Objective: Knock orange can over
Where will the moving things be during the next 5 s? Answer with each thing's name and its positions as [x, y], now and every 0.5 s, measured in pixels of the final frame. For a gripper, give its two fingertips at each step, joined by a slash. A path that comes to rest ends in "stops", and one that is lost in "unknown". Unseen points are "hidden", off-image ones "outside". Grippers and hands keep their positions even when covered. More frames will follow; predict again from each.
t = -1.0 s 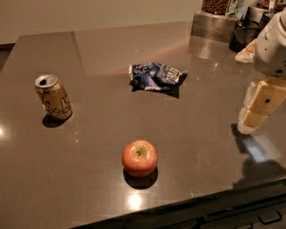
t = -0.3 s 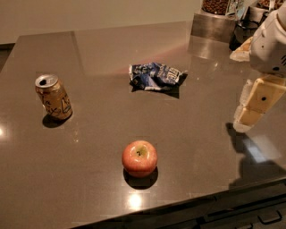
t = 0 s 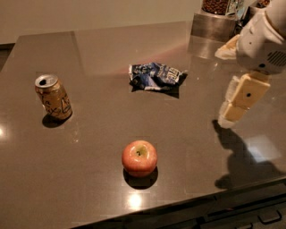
orange soda can: [54, 97] [54, 97] [54, 97] [54, 97] [54, 97] [54, 97] [54, 97] [53, 97] [52, 98] [59, 81] [66, 81]
robot gripper: [225, 124]/[217, 55] [174, 119]/[176, 54] [121, 111]/[136, 51] [76, 105]/[104, 50] [50, 104]/[83, 51] [33, 111]/[68, 59] [21, 116]/[56, 66] [27, 110]/[54, 73] [39, 102]/[52, 84] [45, 85]/[58, 66] [53, 87]/[64, 66]

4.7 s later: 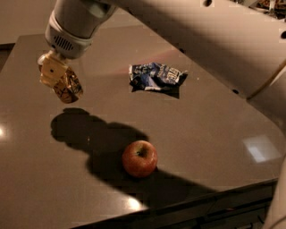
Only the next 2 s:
orange soda can: [61, 79] [68, 82] [74, 86] [78, 90] [82, 93]
robot gripper: [46, 84]/[59, 64] [56, 88]/[66, 67] [61, 93]/[70, 72] [65, 98]/[73, 77] [69, 103]/[76, 81]

